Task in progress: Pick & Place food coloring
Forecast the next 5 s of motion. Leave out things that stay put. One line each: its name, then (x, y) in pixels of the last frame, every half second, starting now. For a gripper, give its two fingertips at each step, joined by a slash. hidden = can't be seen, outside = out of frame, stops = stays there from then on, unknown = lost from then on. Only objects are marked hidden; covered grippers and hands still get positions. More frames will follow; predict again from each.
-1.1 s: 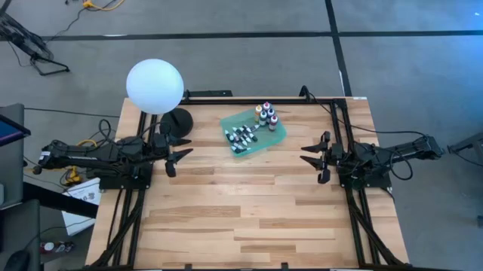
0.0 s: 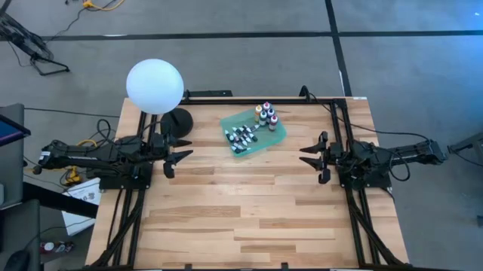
robot's left gripper: (192, 143)/(193, 150) (199, 157)/(198, 165) (193, 159)/(192, 167) (187, 158)/(187, 166) (189, 157)/(189, 165) (188, 165)/(186, 173) (189, 158)/(189, 166) stops

